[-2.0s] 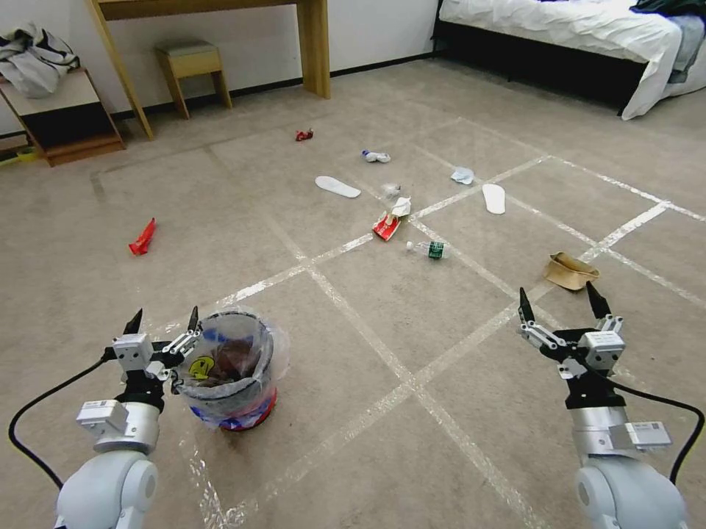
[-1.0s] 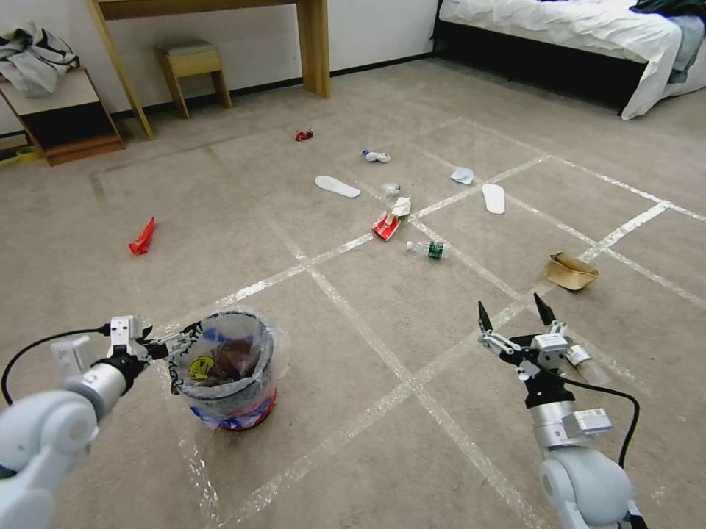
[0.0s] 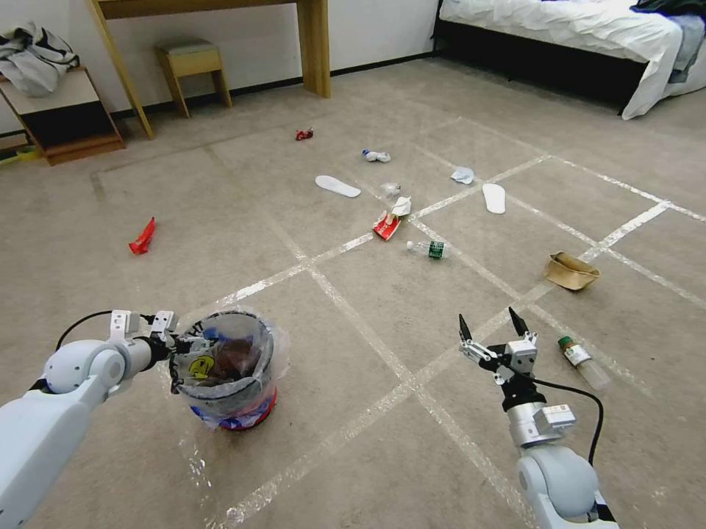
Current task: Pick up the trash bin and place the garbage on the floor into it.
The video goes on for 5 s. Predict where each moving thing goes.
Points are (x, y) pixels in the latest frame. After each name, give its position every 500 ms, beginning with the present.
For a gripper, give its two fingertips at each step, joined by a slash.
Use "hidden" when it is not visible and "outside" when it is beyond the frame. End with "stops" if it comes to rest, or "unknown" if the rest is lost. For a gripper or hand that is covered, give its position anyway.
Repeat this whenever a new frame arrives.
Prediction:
trash bin with plastic liner: (228, 370) (228, 370) (224, 370) (227, 370) (224, 370) (225, 371) (229, 372) (241, 373) (266, 375) (291, 377) (317, 385)
robot's left gripper: (181, 337)/(217, 340) (172, 336)/(207, 338) (169, 344)/(204, 346) (159, 337)/(195, 341) (160, 347)/(196, 350) (179, 348)/(197, 350) (192, 357)/(193, 357) (196, 359)/(198, 359) (199, 354)/(199, 354) (245, 350)/(245, 350) (273, 351)/(273, 351)
robot's right gripper: (512, 310)/(462, 317) (516, 315)/(465, 320) (519, 317)/(468, 323) (518, 319)/(467, 325) (527, 324)/(474, 329) (534, 325)/(480, 329) (546, 322)/(491, 326) (544, 321)/(490, 325) (557, 311)/(500, 314) (588, 317)/(525, 320) (573, 329)/(510, 335)

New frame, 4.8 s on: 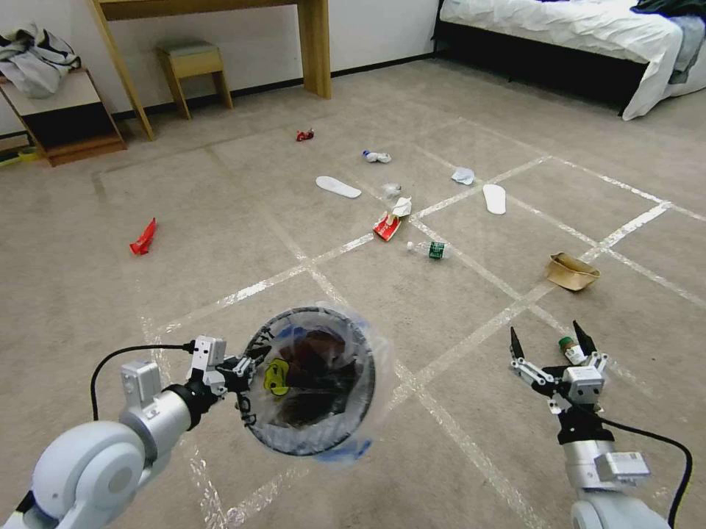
trash bin with plastic liner: (312, 382) (325, 388) (336, 393) (337, 394) (338, 396) (338, 396) (334, 395) (330, 393) (327, 392) stops
green-capped tea bottle: (584, 363) (584, 363) (578, 360) (550, 346) (523, 332) (501, 321) (501, 321) (502, 322) (510, 343) (524, 378) (543, 431)
clear water bottle with green label: (428, 249) (428, 249) (423, 249) (397, 246) (371, 244) (351, 242) (351, 242) (352, 242) (351, 255) (351, 276) (351, 307)
robot's left gripper: (266, 349)/(267, 349) (277, 351)/(278, 351) (286, 355)/(286, 355) (284, 354)/(284, 355) (287, 357)/(288, 357) (289, 357)/(290, 357) (284, 356)/(285, 356) (282, 357)/(282, 357) (280, 355)/(280, 355) (279, 355)/(280, 355) (278, 360)/(278, 360)
robot's right gripper: (578, 325)/(515, 329) (573, 336)/(508, 342) (573, 339)/(508, 345) (573, 339)/(508, 345) (581, 336)/(515, 342) (583, 338)/(516, 343) (588, 338)/(520, 341) stops

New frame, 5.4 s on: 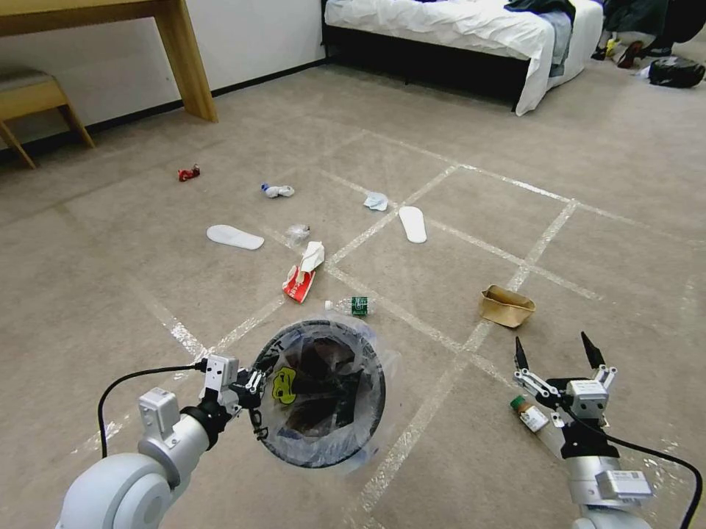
trash bin with plastic liner: (321, 395) (322, 395) (321, 396) (319, 398) (320, 400) (314, 393) (310, 383) (304, 380) (296, 379) (291, 379) (288, 380)
green-capped tea bottle: (541, 428) (555, 452) (568, 475) stops
clear water bottle with green label: (351, 305) (355, 320) (357, 332) stops
robot's left gripper: (275, 358)/(275, 358) (274, 360)/(275, 360) (276, 359)/(276, 359) (273, 361)/(274, 361) (275, 362)/(275, 362) (267, 363)/(267, 363) (266, 350)/(267, 350) (262, 352)/(262, 352) (254, 353)/(254, 353) (247, 352)/(248, 352) (244, 354)/(245, 354)
robot's right gripper: (585, 336)/(519, 340) (589, 334)/(523, 338) (595, 340)/(527, 344) (604, 340)/(534, 347) (629, 351)/(568, 372) (596, 377)/(553, 405) (662, 426)/(623, 453) (610, 449)/(572, 457) (601, 452)/(567, 467) (585, 462)/(554, 480) (581, 466)/(550, 483)

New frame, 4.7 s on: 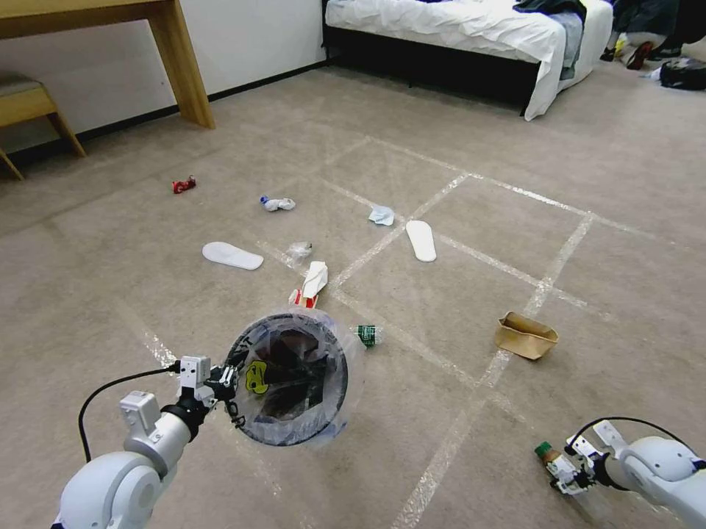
trash bin with plastic liner: (289, 379) (287, 380) (291, 382) (295, 384) (302, 390) (309, 400) (312, 408) (325, 410) (336, 417) (336, 418) (329, 412)
green-capped tea bottle: (570, 479) (570, 479) (573, 477) (578, 469) (575, 420) (532, 335) (445, 311) (385, 347) (370, 362) (345, 418) (333, 428)
robot's left gripper: (245, 353)/(246, 353) (244, 354)/(244, 354) (248, 354)/(248, 354) (249, 358)/(250, 358) (257, 359)/(258, 359) (268, 365)/(269, 366) (273, 370)/(273, 371) (286, 368)/(286, 368) (299, 372)/(299, 373) (299, 371)/(300, 372) (292, 370)/(293, 371)
robot's right gripper: (584, 466)/(553, 483) (583, 467)/(552, 484) (575, 465)/(556, 475) (574, 468)/(563, 473) (582, 427)/(572, 432) (527, 312)/(516, 318) (415, 272)/(406, 282) (379, 328)/(372, 343) (364, 348)/(357, 363) (370, 346)/(353, 388) (417, 291)/(393, 335)

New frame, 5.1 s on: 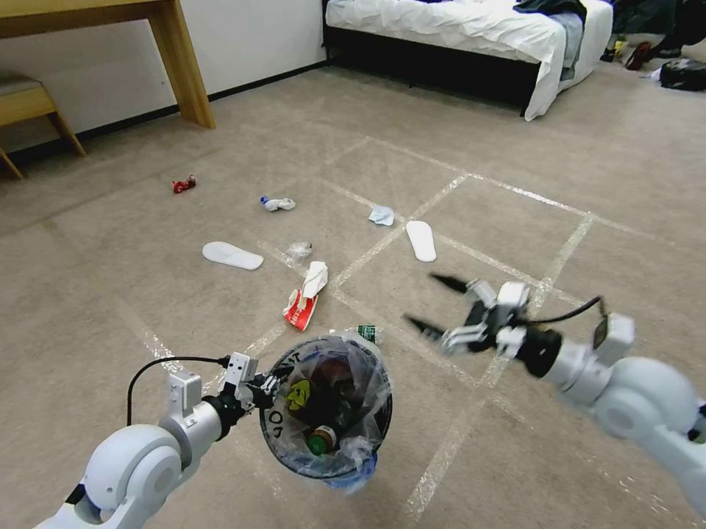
trash bin with plastic liner: (328, 410) (317, 404) (307, 397) (302, 392) (305, 389) (302, 384) (290, 379) (280, 376) stops
green-capped tea bottle: (331, 428) (323, 422) (315, 417) (312, 413) (316, 411) (313, 405) (300, 399) (290, 396) stops
robot's left gripper: (289, 369)/(290, 369) (255, 363)/(256, 363) (255, 366)/(256, 366) (264, 366)/(265, 366) (267, 363)/(268, 363) (264, 361)/(264, 361) (251, 353)/(251, 353) (240, 350)/(240, 350) stops
robot's right gripper: (439, 272)/(413, 312) (548, 295)/(508, 315) (567, 326)/(526, 345) (557, 332)/(517, 348) (544, 349)/(506, 366) (524, 347)/(489, 367) (523, 317)/(488, 337) (458, 306)/(430, 330) (411, 291)/(391, 318) (363, 293)/(356, 324) (381, 310)/(376, 341)

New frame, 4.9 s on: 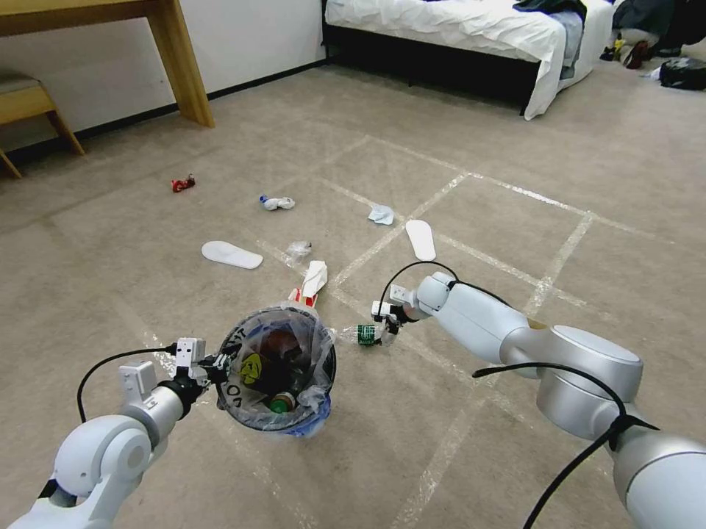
trash bin with plastic liner: (278, 371) (280, 372) (283, 372) (284, 371) (283, 372) (284, 375) (286, 379) (287, 381) (285, 379) (283, 371) (298, 379)
green-capped tea bottle: (288, 391) (289, 392) (293, 392) (293, 390) (291, 393) (293, 395) (296, 398) (297, 400) (295, 399) (294, 391) (308, 400)
robot's left gripper: (239, 347)/(240, 347) (242, 348)/(242, 348) (243, 347)/(244, 347) (246, 346)/(247, 346) (243, 349)/(244, 349) (248, 349)/(249, 349) (249, 355)/(250, 355) (249, 356)/(249, 356) (245, 354)/(246, 354) (239, 346)/(240, 346) (260, 355)/(261, 355)
robot's right gripper: (377, 311)/(373, 343) (385, 313)/(378, 343) (386, 313)/(374, 341) (393, 313)/(378, 340) (382, 319)/(368, 347) (389, 312)/(371, 337) (393, 322)/(375, 347) (386, 315)/(367, 340) (400, 310)/(380, 335) (443, 298)/(415, 317) (552, 288)/(507, 304)

